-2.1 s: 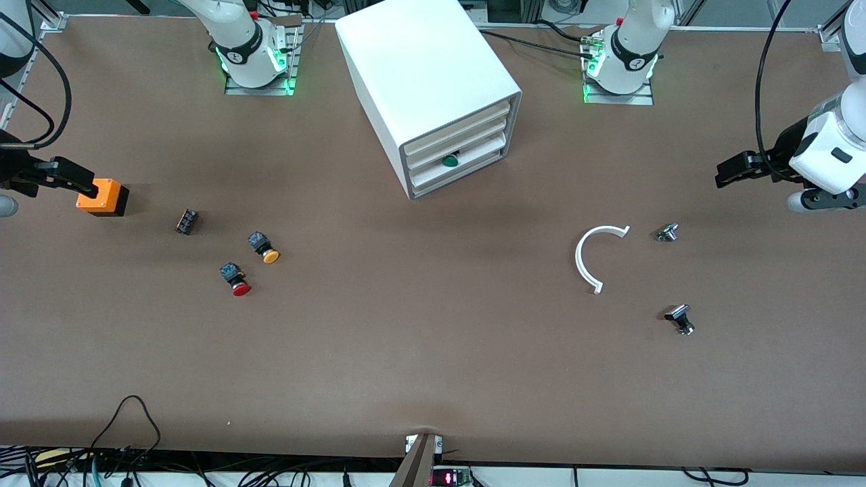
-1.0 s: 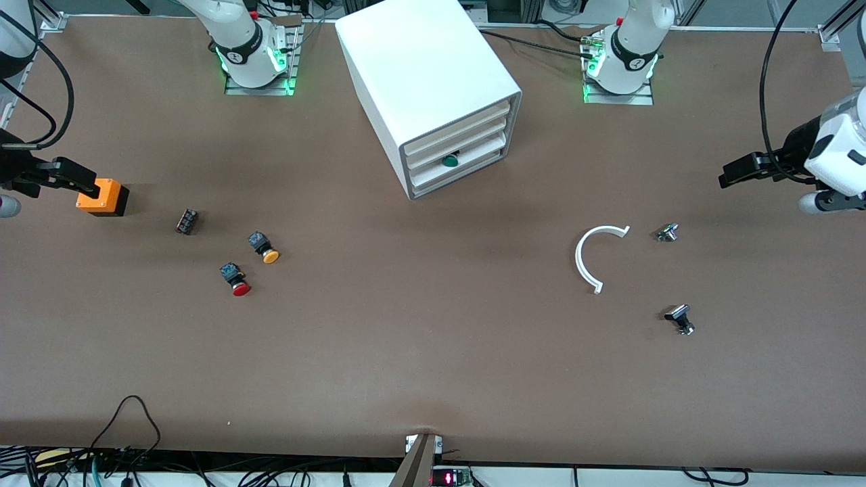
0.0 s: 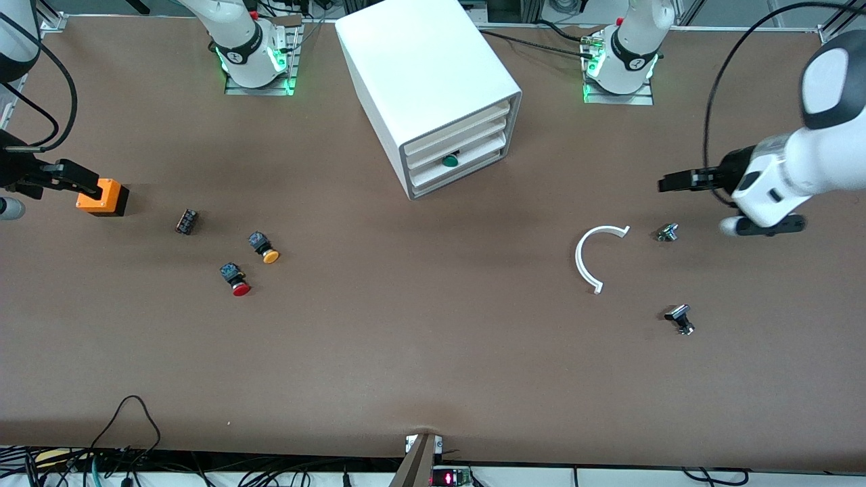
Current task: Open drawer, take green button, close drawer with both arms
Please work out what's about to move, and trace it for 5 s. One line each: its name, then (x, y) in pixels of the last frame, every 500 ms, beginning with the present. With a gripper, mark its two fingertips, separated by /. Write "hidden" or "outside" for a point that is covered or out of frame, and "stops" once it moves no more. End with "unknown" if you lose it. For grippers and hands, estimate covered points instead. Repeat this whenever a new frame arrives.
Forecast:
robot's left gripper: (663, 186)/(703, 184) (597, 185)/(631, 186) (551, 196)/(580, 197) (486, 178)/(512, 188) (483, 174)/(500, 191) (483, 171)/(495, 193) (478, 165)/(490, 186) (472, 158)/(481, 176) (468, 152)/(476, 166) (467, 151)/(469, 156) (466, 151)/(468, 153)

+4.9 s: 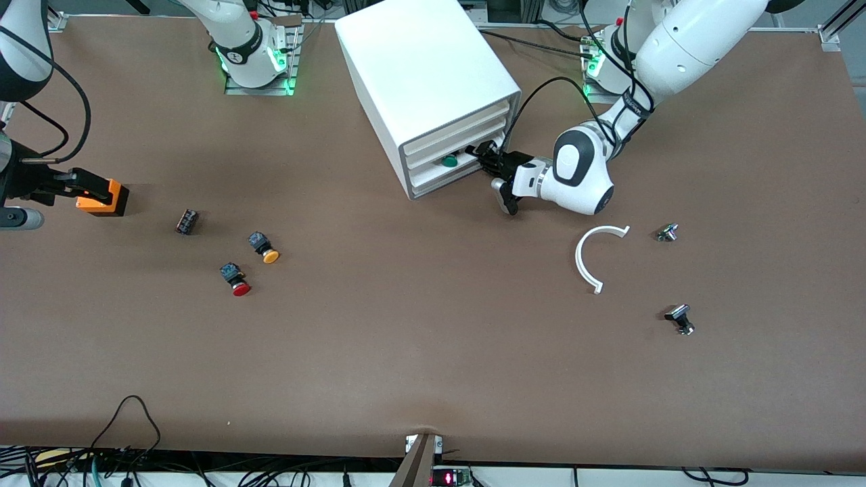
white bottom drawer: (442, 141) (446, 144) (451, 150) (458, 158) (463, 166) (467, 172) (471, 179) stops
green push button: (451, 158) (456, 162) (462, 168) (468, 177) (474, 185) (478, 191) (481, 198) (483, 203) (483, 203) hidden hidden
robot's left gripper: (466, 151)/(467, 153) (472, 157)/(473, 159) (478, 166)/(479, 168) (485, 177)/(486, 179) (489, 183)/(490, 185) (494, 190)/(495, 192) (499, 199)/(500, 201) (509, 211)/(519, 223) (568, 220)/(580, 236) (622, 210)/(642, 225) (683, 201)/(717, 207)
robot's right gripper: (55, 200)/(108, 200) (55, 200)/(108, 200) (55, 201)/(108, 200) (54, 201)/(107, 199) (60, 205)/(113, 203) (137, 218)/(188, 207) (233, 222)/(280, 208) (327, 220)/(372, 210) (390, 210)/(434, 202) (437, 203)/(478, 195) (457, 211)/(496, 207)

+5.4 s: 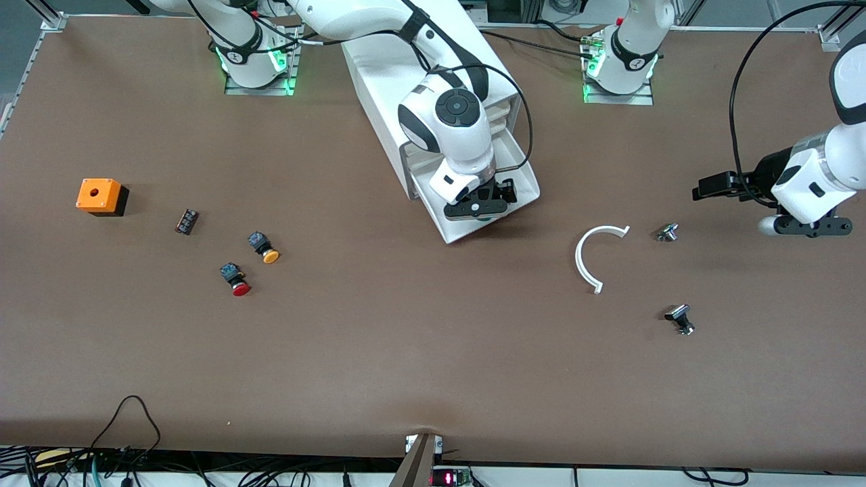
robot's left gripper: (695, 195)/(738, 196) (742, 193)/(795, 189) (752, 186)/(807, 178) (748, 188)/(801, 177) (749, 188)/(801, 177) (748, 189)/(800, 177) (738, 194)/(789, 182) (715, 201)/(763, 187) (671, 216)/(714, 199) (623, 229)/(660, 209) (577, 242)/(609, 222)
robot's right gripper: (466, 212)/(503, 209) (472, 212)/(499, 211) (476, 214)/(492, 213) (471, 211)/(484, 210) (467, 190)/(481, 188) (440, 194)/(455, 193) (360, 224)/(376, 219) (262, 266)/(277, 257) (212, 280)/(225, 269) (212, 253)/(224, 244) (220, 248)/(231, 240)

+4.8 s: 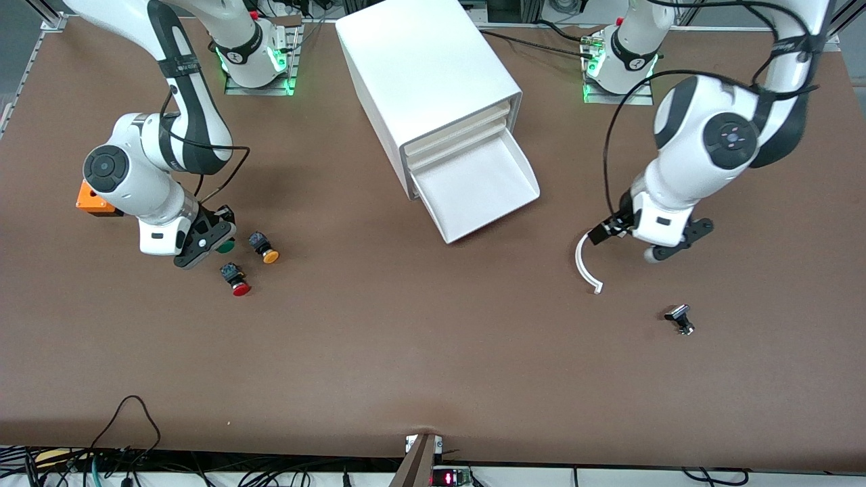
white bottom drawer: (474, 184) (474, 184) (474, 184) (474, 184) (474, 184) (468, 176) (457, 160) (444, 143) stops
green push button: (222, 239) (237, 254) (244, 260) stops
robot's left gripper: (593, 240)/(627, 220) (554, 244)/(585, 224) (521, 246)/(550, 228) (498, 246)/(527, 228) (491, 239)/(520, 222) (482, 226)/(510, 209) (468, 209)/(496, 191) (453, 193)/(481, 175) (446, 179)/(475, 163) (459, 203)/(488, 185) (527, 246)/(561, 230)
robot's right gripper: (217, 248)/(229, 240) (221, 250)/(233, 240) (205, 255)/(236, 232) (200, 258)/(232, 232) (189, 251)/(224, 225) (170, 237)/(208, 211) (119, 208)/(162, 185) (71, 175)/(121, 155) (73, 172)/(124, 160) (62, 168)/(116, 163) (35, 163)/(90, 165)

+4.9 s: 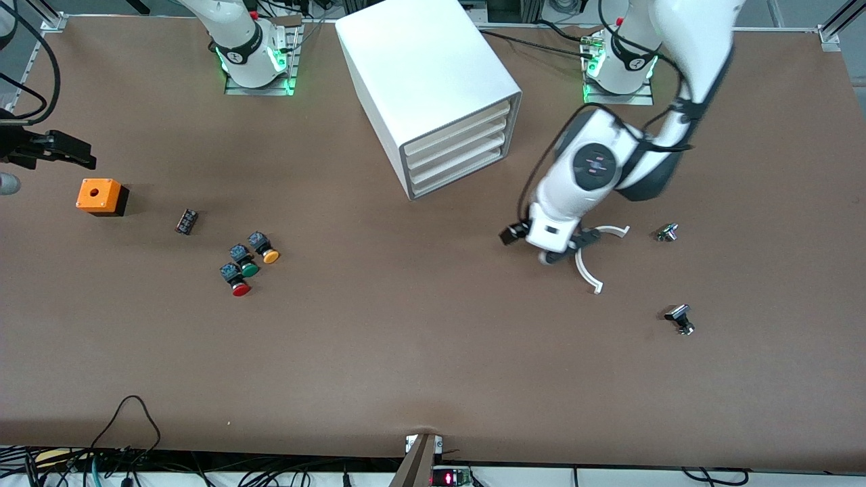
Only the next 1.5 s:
robot's left gripper: (508, 239)/(540, 223) (588, 240)/(627, 227) (678, 207)/(727, 198) (706, 193)/(758, 186)

